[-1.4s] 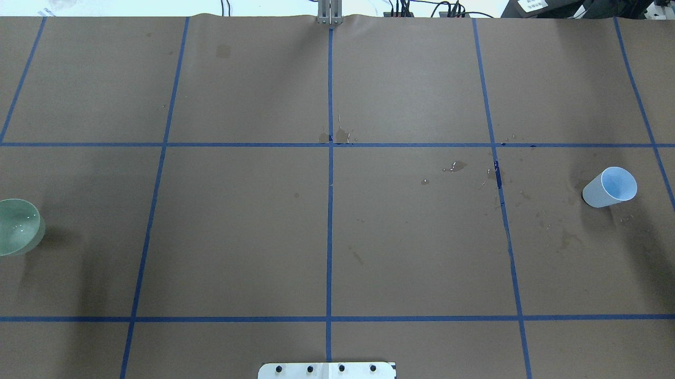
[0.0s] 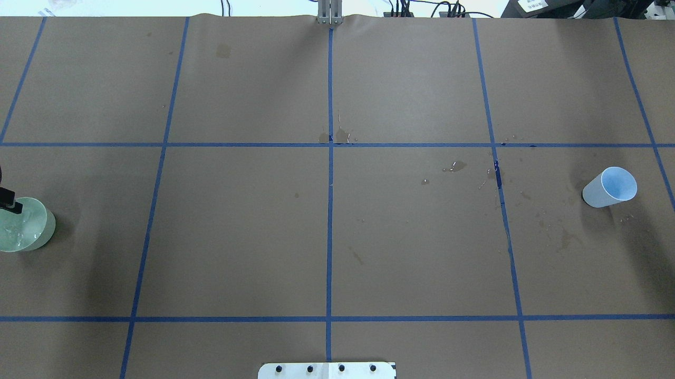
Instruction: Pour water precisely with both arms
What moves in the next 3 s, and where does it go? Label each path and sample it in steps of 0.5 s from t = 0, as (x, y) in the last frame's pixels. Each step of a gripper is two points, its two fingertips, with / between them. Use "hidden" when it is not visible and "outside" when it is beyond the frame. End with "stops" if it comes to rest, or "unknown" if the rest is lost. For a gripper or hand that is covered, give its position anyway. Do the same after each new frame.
robot's left gripper: outside/(17, 211) outside/(26, 197) outside/(14, 157) outside outside outside outside

